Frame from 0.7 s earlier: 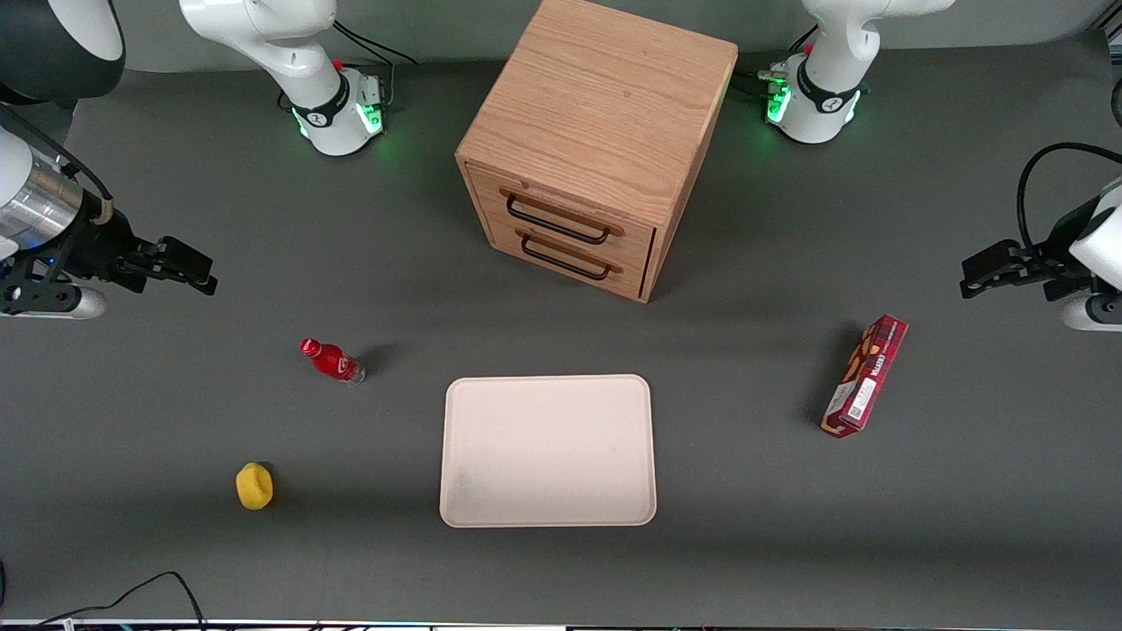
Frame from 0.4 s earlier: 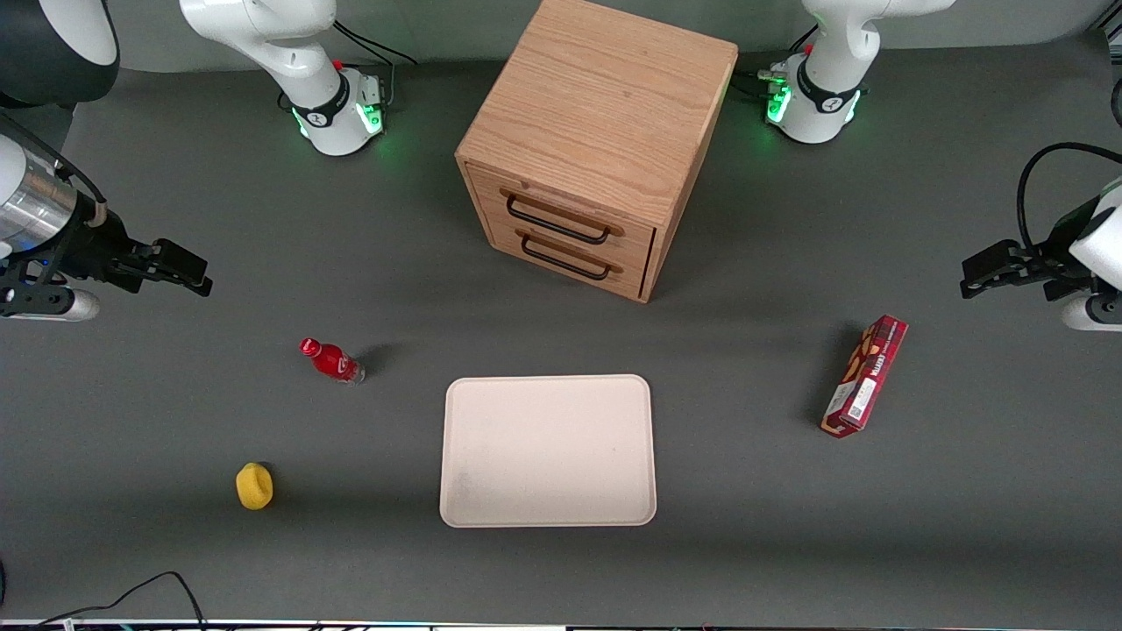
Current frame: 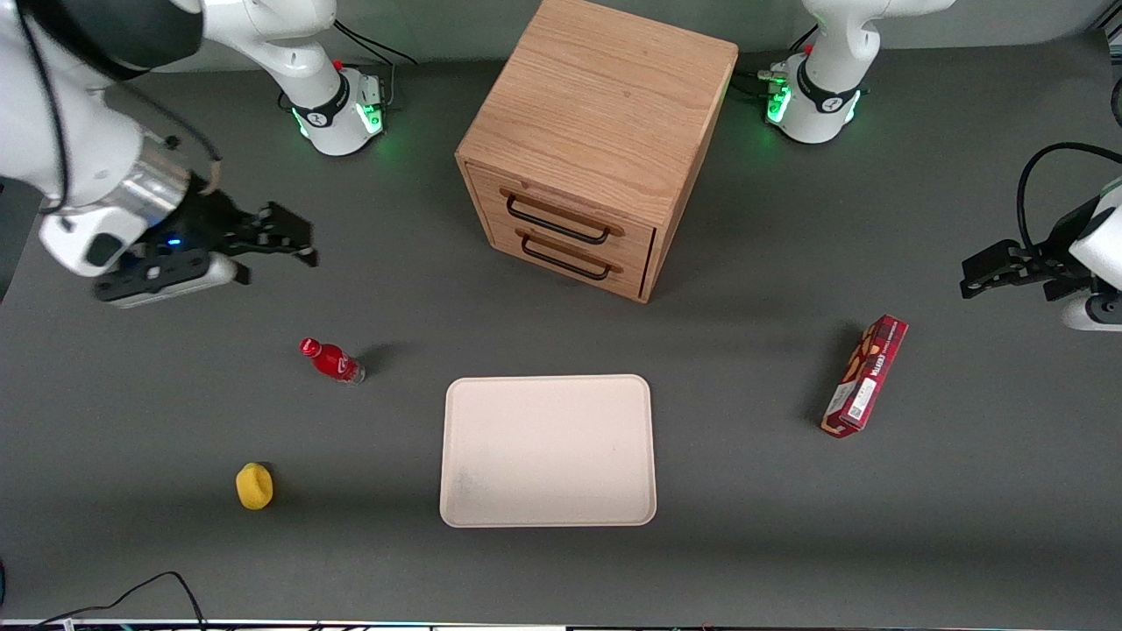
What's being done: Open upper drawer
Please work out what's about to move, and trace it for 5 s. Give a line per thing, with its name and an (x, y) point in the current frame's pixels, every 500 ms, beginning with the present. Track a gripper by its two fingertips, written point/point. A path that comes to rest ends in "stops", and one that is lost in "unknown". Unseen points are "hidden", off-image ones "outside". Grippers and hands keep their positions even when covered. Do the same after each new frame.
upper wooden drawer with black handle: (591, 151) (591, 151) (591, 151) (591, 151) (591, 151) (591, 151) (591, 151) (591, 151) (591, 151) (584, 165) (577, 181)
gripper: (253, 278)/(315, 261) (422, 291)/(475, 251) (472, 299)/(513, 252) (505, 281)/(535, 228) (523, 270)/(549, 218) (528, 271)/(552, 220) (531, 272)/(554, 222) (535, 276)/(558, 227) (534, 278)/(557, 229) (523, 298)/(547, 250) (512, 312)/(537, 264)

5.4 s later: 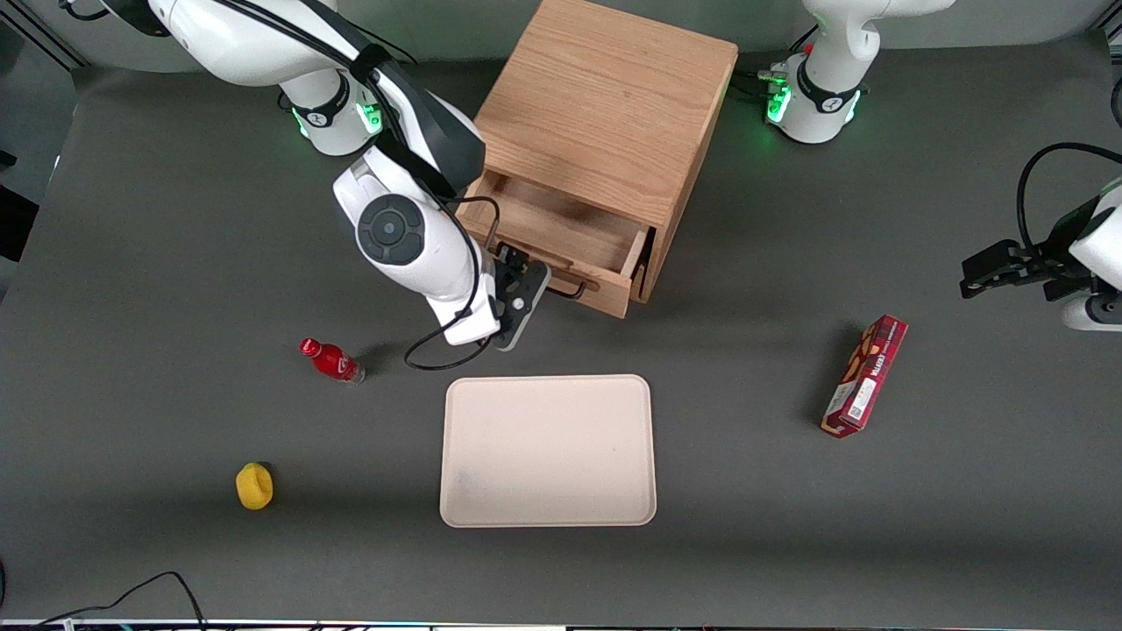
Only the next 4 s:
upper wooden drawer with black handle: (568, 198) (560, 217) (554, 228) (549, 240) (540, 260) (534, 273) stops
gripper: (496, 328)/(522, 280) (477, 345)/(505, 297) (467, 356)/(499, 309) (458, 365)/(491, 319) (437, 385)/(471, 339) (427, 398)/(463, 353) (425, 402)/(463, 356) (405, 392)/(447, 341) (264, 352)/(318, 313)

